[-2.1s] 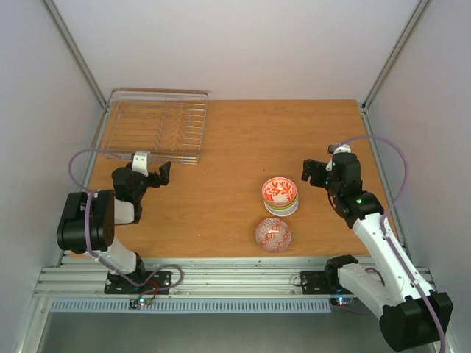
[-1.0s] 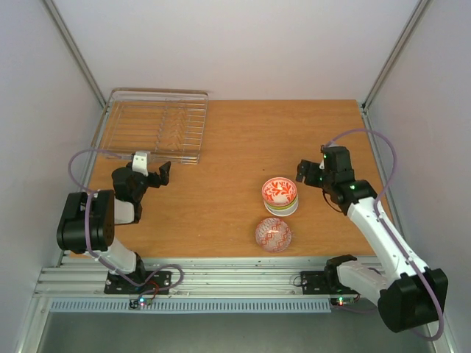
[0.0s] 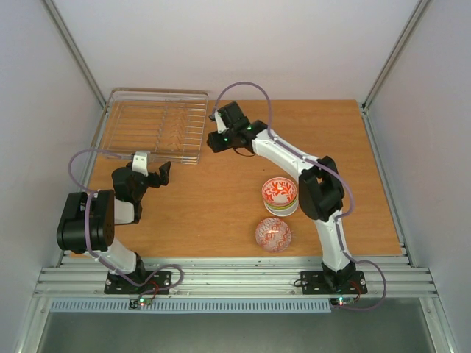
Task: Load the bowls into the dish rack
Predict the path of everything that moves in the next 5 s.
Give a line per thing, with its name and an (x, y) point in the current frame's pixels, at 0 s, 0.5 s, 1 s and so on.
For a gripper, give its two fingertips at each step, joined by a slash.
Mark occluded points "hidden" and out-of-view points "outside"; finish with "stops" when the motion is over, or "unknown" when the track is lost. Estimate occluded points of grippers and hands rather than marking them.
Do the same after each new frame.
wire dish rack: (155, 126) (154, 126) (154, 127) (153, 127) (150, 133) (145, 161) (158, 176) (174, 179) (187, 184) (194, 191) (194, 191)
robot's left gripper: (147, 157)/(170, 161) (147, 157)/(170, 161) (147, 157)/(170, 161) (147, 156)/(168, 161) (145, 150)/(164, 153) (122, 127)/(147, 130) (127, 134)/(151, 139) (131, 137)/(155, 141) (135, 141)/(158, 146) (136, 142)/(159, 148) (137, 144)/(159, 150)
robot's right gripper: (204, 147)/(211, 141) (190, 141)/(198, 133) (189, 146)/(196, 139) (189, 150)/(195, 145) (190, 149)/(195, 144) (198, 155)/(198, 155) (218, 180)/(218, 180) (232, 205)/(232, 205) (245, 221)/(245, 221) (252, 230)/(263, 224) (247, 207)/(262, 198)

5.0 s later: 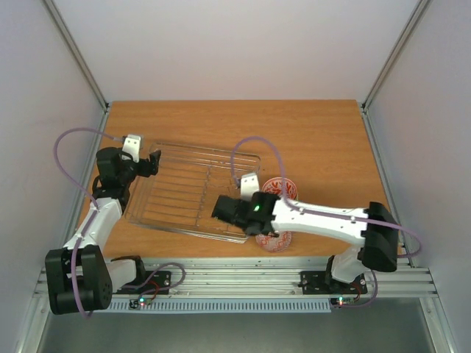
white bowl with orange floral pattern: (280, 192) (280, 192) (279, 191) (278, 190) (278, 187) (279, 169) (266, 141) (241, 152) (224, 151) (225, 150) (222, 155)
robot's right gripper: (243, 212)/(259, 201) (279, 189)/(290, 185) (280, 189)/(290, 186) (284, 192)/(291, 190) (289, 188)/(290, 188) (287, 163)/(288, 163) (273, 130)/(273, 130) (237, 140)/(237, 140) (215, 147)/(215, 146) (215, 150)/(215, 149) (214, 152)/(214, 152)

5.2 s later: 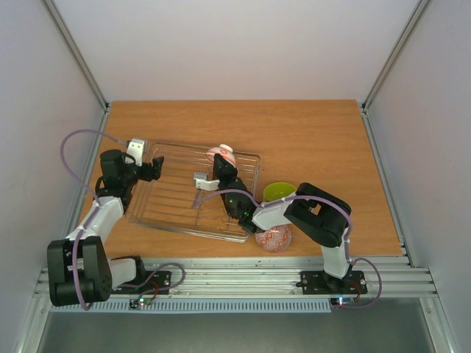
white bowl with orange floral pattern: (221, 157) (220, 160) (219, 163) (223, 163) (224, 165) (224, 171) (224, 175) stops
robot's right gripper: (211, 157)/(210, 157) (211, 160)/(210, 159) (218, 166)/(212, 158) (222, 162)/(217, 152) (222, 168)/(217, 156) (221, 179)/(217, 164) (223, 190)/(219, 171) (219, 192)/(219, 168) (265, 179)/(277, 170) (286, 206)/(297, 201) (289, 199)/(300, 196)

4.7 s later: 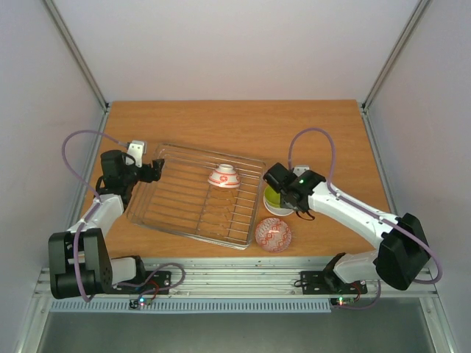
lime green bowl: (280, 195) (280, 196) (280, 196) (279, 193) (289, 179) (253, 164) (233, 164) (222, 174) (221, 187) (218, 194) (217, 196)
robot's right gripper: (289, 204)/(299, 200) (288, 198)/(298, 195) (287, 196)/(291, 194) (289, 193)/(290, 193) (298, 175)/(299, 174) (254, 158)/(254, 157) (222, 157)/(222, 157) (211, 178)/(211, 178) (209, 189)/(208, 189) (206, 195)/(205, 195) (204, 196)/(203, 196)

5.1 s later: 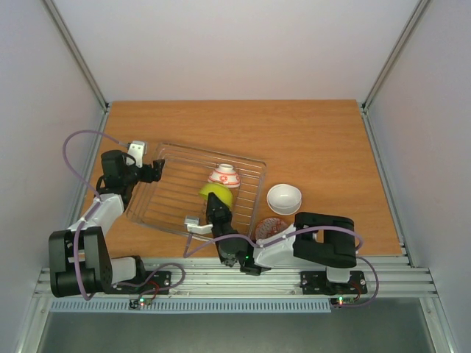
lime green bowl: (216, 196) (215, 200) (214, 206) (214, 208) stops
robot's right gripper: (204, 197)/(204, 197) (204, 207)/(201, 206) (205, 216)/(197, 210) (205, 220)/(197, 214) (205, 220)/(198, 213) (211, 201)/(212, 190) (237, 161)/(240, 146) (263, 147)/(268, 131) (253, 148)/(267, 132) (289, 141)/(294, 123) (322, 93)/(354, 84)

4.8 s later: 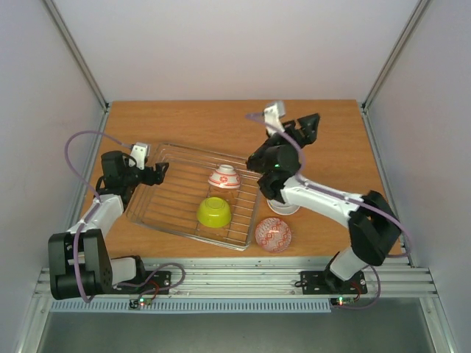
plain white bowl: (284, 199) (284, 199) (284, 199) (284, 199) (284, 199) (284, 199) (284, 199) (284, 199) (287, 189) (266, 168) (233, 156)
robot's left gripper: (147, 156)/(168, 162) (148, 156)/(168, 162) (149, 156)/(169, 162) (150, 156)/(170, 162) (150, 156)/(170, 162) (150, 156)/(170, 162) (149, 156)/(169, 162) (149, 156)/(169, 162) (149, 156)/(169, 162) (165, 138)/(177, 145) (184, 141)/(195, 142)
robot's right gripper: (294, 119)/(309, 103) (370, 75)/(420, 78) (394, 64)/(453, 67) (338, 113)/(361, 84) (328, 176)/(351, 160) (296, 206)/(307, 202) (289, 193)/(297, 192) (291, 196)/(296, 195) (296, 197)/(297, 196) (282, 152)/(282, 151) (243, 153)/(243, 153)

